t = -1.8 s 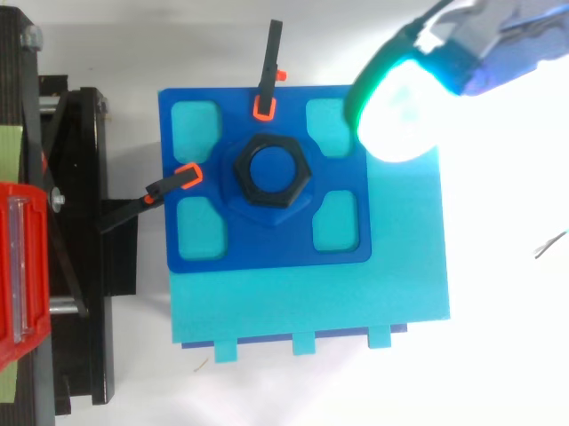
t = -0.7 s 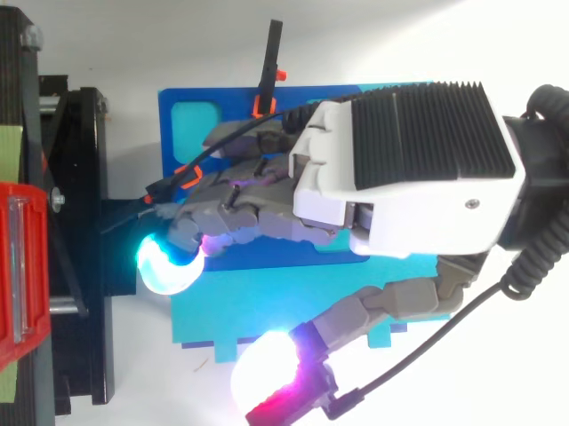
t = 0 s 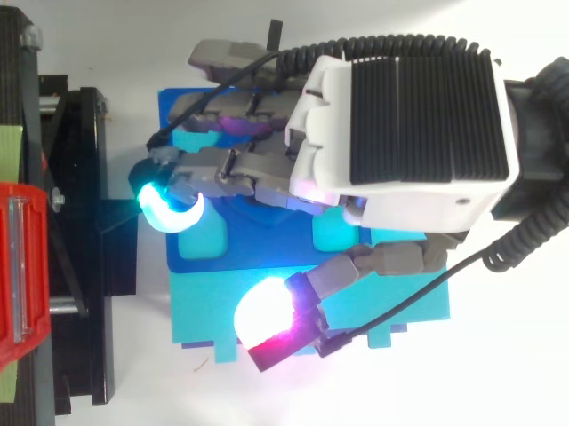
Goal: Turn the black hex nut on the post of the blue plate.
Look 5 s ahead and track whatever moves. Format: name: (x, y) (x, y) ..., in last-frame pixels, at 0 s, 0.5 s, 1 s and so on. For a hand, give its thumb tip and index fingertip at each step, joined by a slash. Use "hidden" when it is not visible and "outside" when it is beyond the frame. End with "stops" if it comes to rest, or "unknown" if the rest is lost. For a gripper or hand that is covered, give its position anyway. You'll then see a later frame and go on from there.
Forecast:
robot hand with glowing fingertips: (250, 330)/(165, 213) (265, 319)/(182, 209) (280, 307)/(200, 204) (292, 286)/(213, 190) (301, 247)/(221, 156) (310, 218)/(229, 129) (302, 265)/(217, 177) (294, 312)/(206, 225) (289, 317)/(201, 230) (293, 262)/(208, 175) (296, 270)/(210, 182)

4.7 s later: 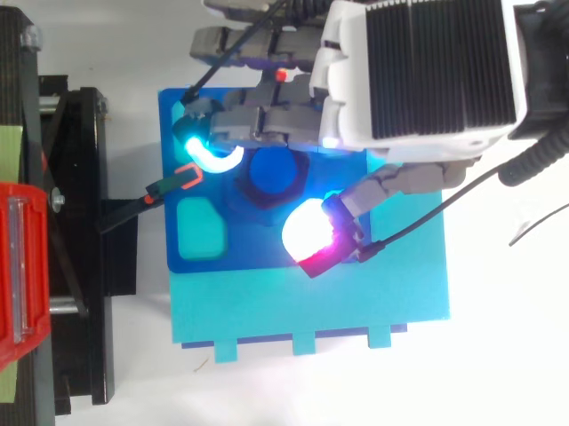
robot hand with glowing fingertips: (297, 243)/(212, 156) (295, 288)/(209, 200) (296, 308)/(208, 221) (301, 277)/(214, 190) (306, 246)/(220, 160) (309, 246)/(221, 158) (310, 293)/(213, 201) (308, 332)/(206, 236) (306, 334)/(203, 237) (307, 306)/(206, 210) (309, 284)/(211, 188)

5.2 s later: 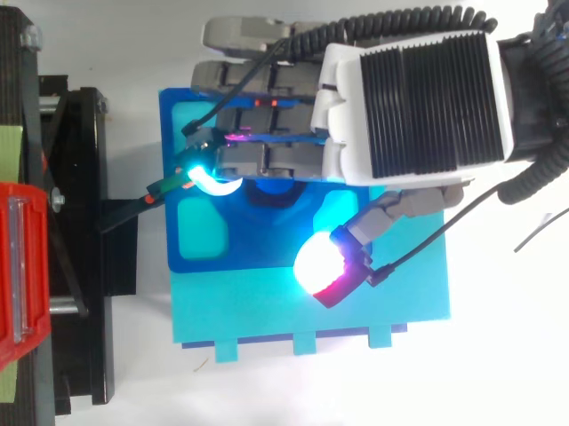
robot hand with glowing fingertips: (309, 276)/(212, 179) (315, 241)/(218, 145) (316, 240)/(213, 148) (309, 294)/(199, 213) (313, 315)/(205, 239) (317, 281)/(212, 203) (324, 238)/(220, 158) (324, 233)/(214, 151) (319, 261)/(202, 179) (328, 316)/(213, 241) (333, 302)/(223, 227)

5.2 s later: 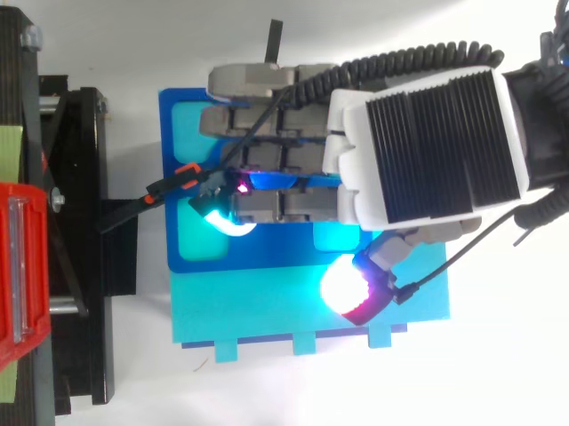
robot hand with glowing fingertips: (335, 296)/(227, 222) (339, 262)/(227, 206) (339, 239)/(226, 164) (337, 224)/(225, 136) (333, 236)/(219, 149) (333, 283)/(214, 202) (337, 316)/(218, 241) (338, 306)/(221, 234) (338, 291)/(223, 221) (339, 265)/(224, 198) (340, 245)/(224, 179)

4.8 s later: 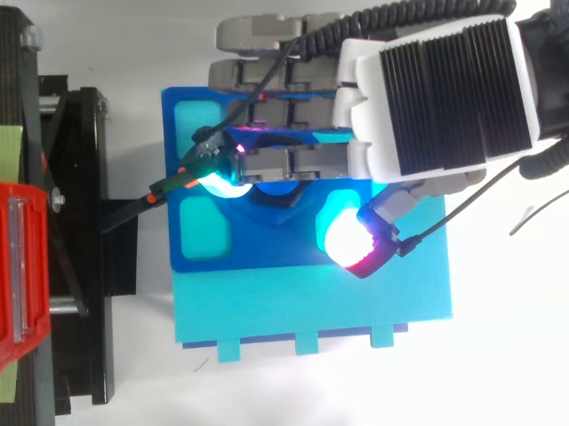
robot hand with glowing fingertips: (340, 249)/(224, 184) (341, 232)/(227, 157) (341, 224)/(223, 141) (343, 261)/(220, 182) (335, 313)/(212, 241) (320, 320)/(202, 250) (315, 305)/(200, 235) (315, 286)/(201, 214) (314, 278)/(204, 208) (313, 272)/(206, 205) (306, 249)/(213, 202)

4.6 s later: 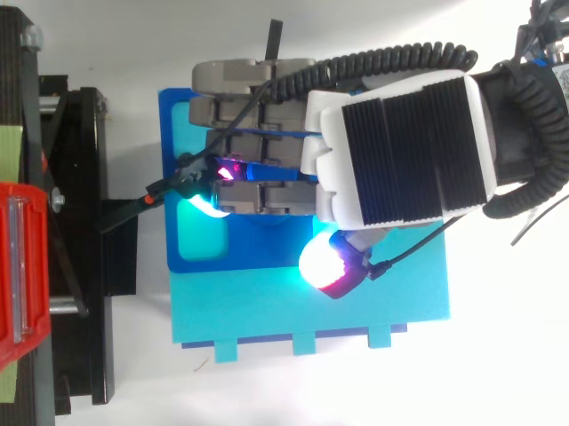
robot hand with glowing fingertips: (313, 271)/(206, 204) (304, 244)/(214, 201) (300, 240)/(216, 202) (303, 242)/(215, 204) (306, 263)/(206, 217) (313, 308)/(198, 245) (358, 333)/(242, 253) (492, 371)/(341, 231) (558, 383)/(386, 231) (561, 375)/(390, 241) (565, 373)/(389, 242)

